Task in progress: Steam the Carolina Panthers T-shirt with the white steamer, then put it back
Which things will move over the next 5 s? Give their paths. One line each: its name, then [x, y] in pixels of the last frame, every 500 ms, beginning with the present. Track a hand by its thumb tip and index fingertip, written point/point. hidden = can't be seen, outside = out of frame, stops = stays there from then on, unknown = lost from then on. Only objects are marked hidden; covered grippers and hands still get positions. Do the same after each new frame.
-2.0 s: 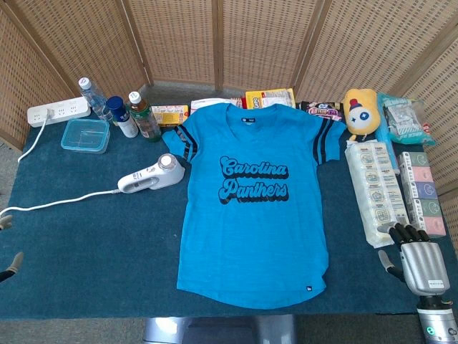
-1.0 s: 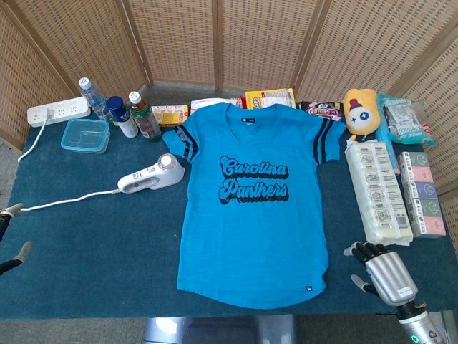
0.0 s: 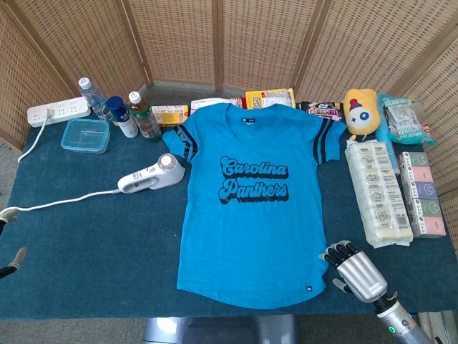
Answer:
left robot hand: [24, 249]/[17, 210] [27, 249]/[19, 210] [28, 250]/[21, 211] [27, 250]/[19, 211] [24, 250]/[16, 211] [21, 251]/[13, 211] [21, 250]/[14, 211] [22, 249]/[14, 211] [22, 249]/[14, 211] [25, 248]/[18, 210] [36, 245]/[32, 208]
right robot hand: [334, 280]/[319, 257] [334, 280]/[319, 257] [332, 279]/[317, 256] [327, 277]/[312, 256] [321, 274]/[305, 255] [314, 269]/[304, 256] [314, 267]/[307, 259] [315, 268]/[309, 262] stops

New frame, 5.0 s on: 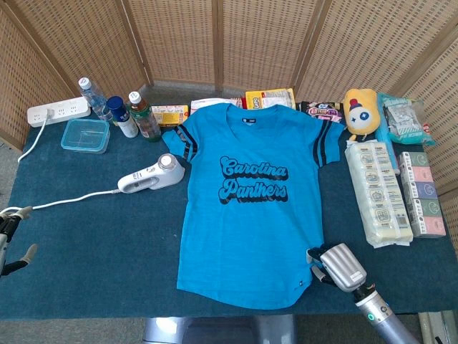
white handheld steamer: [153, 175] [153, 175] [153, 175] [153, 175] [153, 175] [153, 173] [152, 172] [150, 171] [147, 169] [150, 168] [172, 197]
left robot hand: [36, 245]/[32, 208] [55, 223]/[53, 188] [91, 200]/[90, 166] [124, 193]/[123, 161] [136, 188]/[134, 157] [135, 182]/[132, 151] [138, 179]/[135, 152] [140, 176]/[140, 155] [144, 175]/[136, 157] [148, 176]/[140, 158] [165, 204]/[162, 183]
right robot hand: [313, 267]/[309, 262] [315, 264]/[311, 259] [314, 262]/[311, 257] [319, 258]/[315, 253] [322, 256]/[318, 251] [323, 254]/[318, 249] [325, 253]/[321, 248] [328, 252]/[323, 247] [327, 251]/[322, 246] [324, 251]/[320, 246] [321, 253]/[317, 248]

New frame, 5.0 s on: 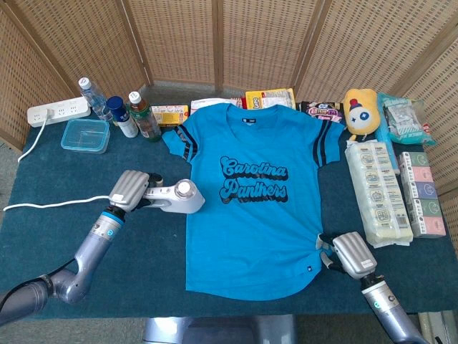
white handheld steamer: [172, 197] [205, 221] [222, 229] [227, 228] [205, 214] [214, 221] [222, 230] [216, 230] [211, 227] [230, 245] [230, 251]
left robot hand: [165, 204]/[162, 183] [200, 226]/[198, 205] [219, 232]/[218, 211] [223, 231]/[222, 211] [203, 216]/[200, 195] [211, 223]/[210, 202] [219, 233]/[220, 213] [212, 233]/[214, 212] [208, 231]/[209, 210] [226, 249]/[230, 228] [225, 255]/[230, 234]

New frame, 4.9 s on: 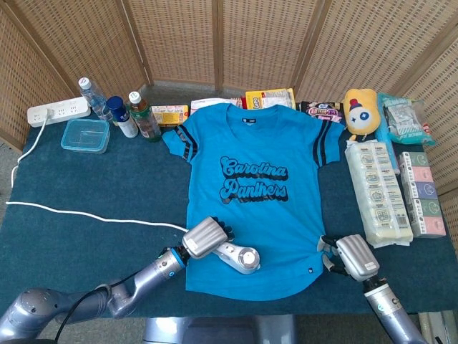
white handheld steamer: [233, 254] [221, 241] [212, 221] [213, 208] [218, 204] [221, 204] [224, 205] [228, 208] [215, 200] [210, 196] [222, 206]
left robot hand: [228, 257]/[233, 237] [216, 245]/[221, 223] [207, 224]/[210, 203] [209, 211]/[210, 189] [214, 208]/[216, 186] [218, 207]/[222, 186] [222, 208]/[229, 189] [225, 211]/[233, 191] [212, 203]/[220, 181] [207, 199]/[214, 176] [219, 208]/[227, 186]

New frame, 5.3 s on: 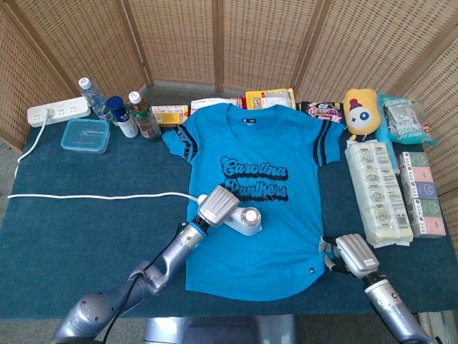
white handheld steamer: [233, 216] [232, 233] [209, 231] [179, 212] [155, 192] [150, 180] [156, 181] [160, 183] stops
left robot hand: [230, 219]/[239, 198] [227, 237]/[240, 217] [204, 234]/[217, 214] [174, 216]/[184, 192] [151, 195]/[156, 171] [147, 183]/[150, 160] [154, 183]/[156, 162] [157, 186]/[161, 162] [152, 185]/[160, 150] [147, 184]/[156, 144] [145, 185]/[153, 148]
right robot hand: [325, 256]/[320, 251] [322, 257]/[317, 252] [319, 258]/[314, 253] [316, 258]/[311, 253] [312, 256]/[308, 251] [312, 253]/[308, 248] [312, 253]/[308, 248] [311, 253]/[307, 248] [310, 254]/[306, 249] [309, 255]/[305, 250] [310, 261]/[303, 246]

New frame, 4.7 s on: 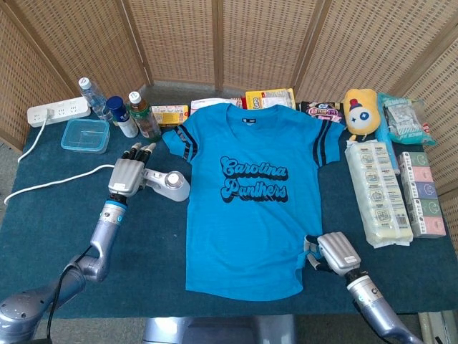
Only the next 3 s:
left robot hand: [145, 184]/[155, 144] [145, 186]/[153, 151] [135, 191]/[139, 155] [101, 215]/[101, 176] [56, 244]/[56, 218] [26, 262]/[26, 245] [24, 261]/[24, 244]
right robot hand: [308, 255]/[305, 250] [311, 265]/[302, 244] [318, 268]/[309, 232] [333, 263]/[327, 230] [357, 258]/[356, 240] [374, 256]/[376, 249] [376, 257]/[379, 249]

